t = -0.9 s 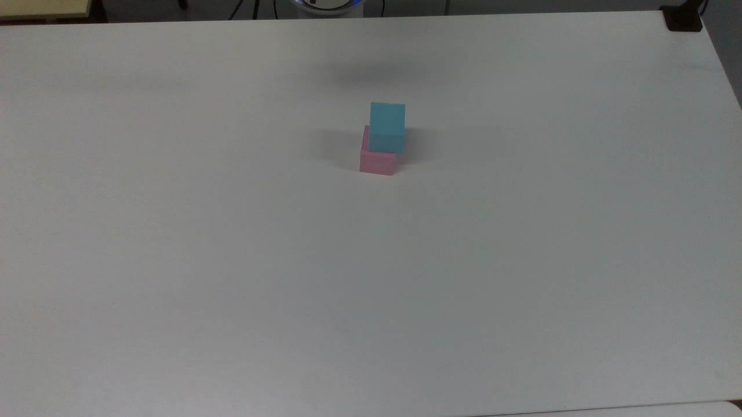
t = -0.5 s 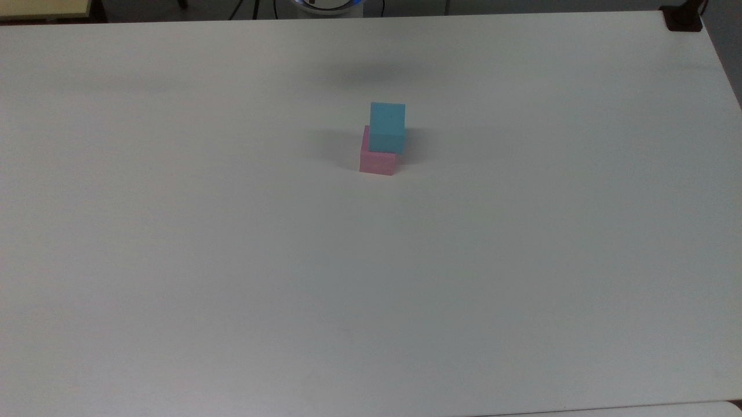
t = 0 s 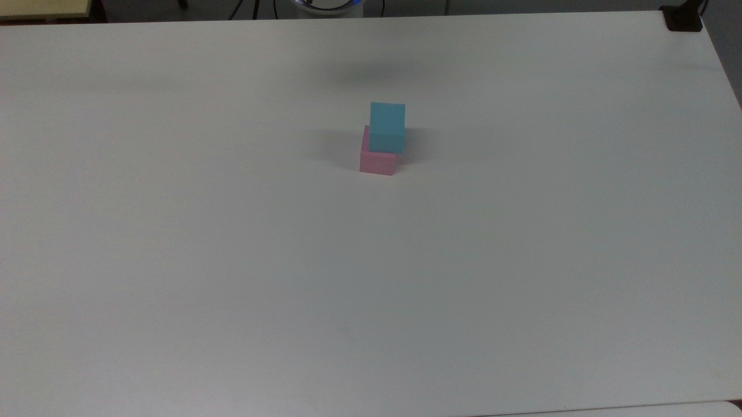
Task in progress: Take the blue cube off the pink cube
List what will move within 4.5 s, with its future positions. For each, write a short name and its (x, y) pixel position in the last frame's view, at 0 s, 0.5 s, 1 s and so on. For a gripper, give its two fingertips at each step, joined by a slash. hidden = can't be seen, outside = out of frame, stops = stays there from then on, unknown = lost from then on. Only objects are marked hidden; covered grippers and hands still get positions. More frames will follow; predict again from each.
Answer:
blue cube: (387, 127) (387, 127) (387, 127) (388, 128) (390, 128) (404, 110) (463, 89) (478, 97) (482, 102) (482, 102)
gripper: outside (247, 7)/(309, 17) (320, 76)/(378, 82) (365, 112)/(417, 117) (367, 118)/(411, 122) (386, 102)/(418, 104) (452, 74)/(479, 73) (469, 95)/(505, 94) (436, 45)/(489, 52) (290, 5)/(349, 22)

